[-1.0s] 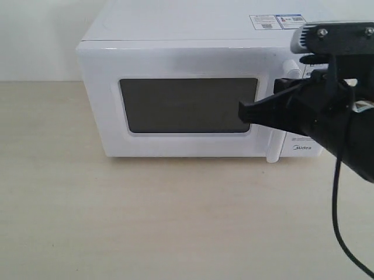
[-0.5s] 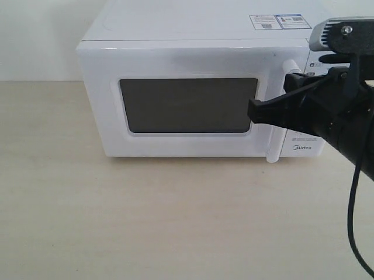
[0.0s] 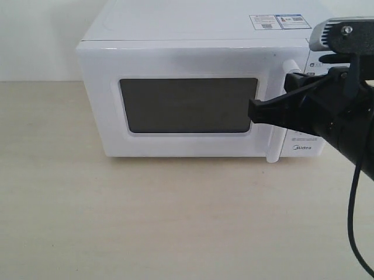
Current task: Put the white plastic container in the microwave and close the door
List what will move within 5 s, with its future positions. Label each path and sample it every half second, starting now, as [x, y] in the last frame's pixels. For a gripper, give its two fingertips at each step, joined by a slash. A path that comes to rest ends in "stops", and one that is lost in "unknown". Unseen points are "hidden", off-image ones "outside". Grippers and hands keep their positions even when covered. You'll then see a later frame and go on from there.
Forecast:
robot's right gripper: [289, 79]/[290, 79] [299, 71]/[299, 71] outside outside outside outside outside outside outside stops

